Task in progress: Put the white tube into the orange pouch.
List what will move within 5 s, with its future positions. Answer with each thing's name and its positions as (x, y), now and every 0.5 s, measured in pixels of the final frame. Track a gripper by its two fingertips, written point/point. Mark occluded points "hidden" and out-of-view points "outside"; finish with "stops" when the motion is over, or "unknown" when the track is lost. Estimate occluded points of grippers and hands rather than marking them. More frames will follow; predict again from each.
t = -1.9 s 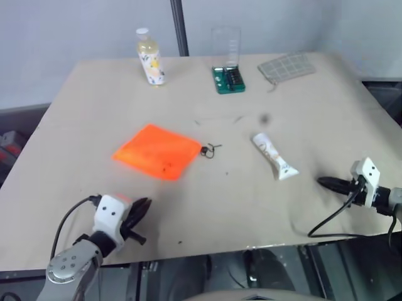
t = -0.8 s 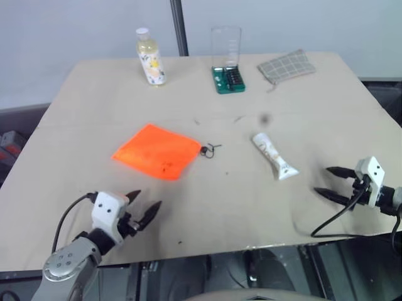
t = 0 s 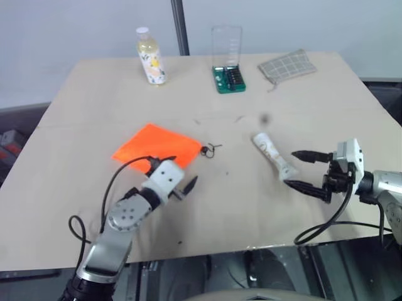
orange drawstring pouch: (158, 152) (158, 151) (158, 151) (158, 150) (159, 150) (159, 150) (158, 150) (158, 150) (160, 148) (164, 148) (169, 149)
white tube: (274, 156) (274, 156) (274, 156) (274, 156) (274, 156) (274, 156) (274, 156) (274, 156) (274, 156) (247, 159) (215, 163)
left gripper: (177, 157)/(197, 176) (173, 156)/(191, 174) (170, 155)/(185, 171) (169, 156)/(178, 167) (169, 154)/(182, 165) (169, 152)/(187, 164) (175, 153)/(183, 159) (179, 152)/(183, 155) (180, 146)/(184, 148) (183, 145)/(187, 147) (188, 147)/(192, 149)
right gripper: (291, 154)/(283, 181) (290, 154)/(282, 182) (288, 155)/(281, 183) (285, 150)/(275, 177) (280, 145)/(267, 169) (275, 146)/(263, 171) (271, 149)/(259, 175) (281, 140)/(265, 161) (282, 152)/(267, 165) (258, 159)/(246, 170) (230, 162)/(221, 174)

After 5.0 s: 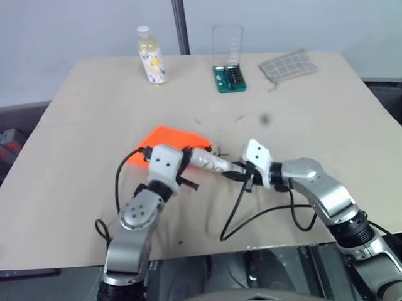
orange drawstring pouch: (169, 149) (177, 153) (182, 152) (186, 152) (186, 154) (189, 154) (191, 155) (189, 157) (189, 158) stops
white tube: (215, 163) (219, 167) (204, 159) (207, 157) (203, 158) hidden hidden hidden hidden hidden hidden
left gripper: (188, 147)/(192, 149) (198, 153)/(202, 155) (210, 164)/(214, 167) (214, 162)/(217, 165) (210, 156)/(213, 159) (209, 156)/(212, 159) (208, 157)/(212, 159) (213, 165)/(216, 167) (217, 174)/(219, 177) stops
right gripper: (230, 162)/(221, 174) (229, 166)/(222, 176) (214, 157)/(209, 165) (216, 149)/(210, 164) (216, 148)/(208, 172) (220, 143)/(215, 166) (223, 137)/(222, 160) (233, 133)/(224, 151) (225, 131)/(217, 143) (227, 132)/(221, 139) (241, 131)/(229, 138)

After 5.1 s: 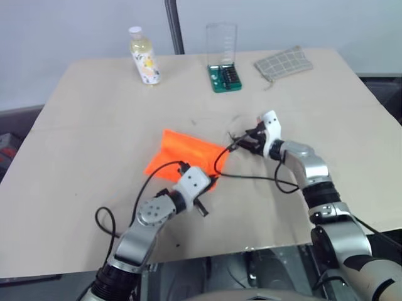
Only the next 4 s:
orange drawstring pouch: (187, 159) (187, 159) (186, 160) (190, 155) (181, 147) (180, 146) (181, 147) (182, 153) (184, 155)
left gripper: (215, 175)/(217, 178) (214, 174)/(217, 177) (213, 176)/(215, 179) (183, 145)/(197, 159) (200, 96)/(214, 110) (203, 87)/(217, 97) (208, 92)/(212, 96) (203, 128)/(207, 133) (197, 129)/(212, 144)
right gripper: (245, 131)/(231, 139) (236, 132)/(225, 140) (234, 134)/(234, 137) (229, 95)/(227, 98) (210, 64)/(209, 67) (199, 57)/(197, 60) (195, 61)/(193, 65) outside (249, 38)/(237, 45)

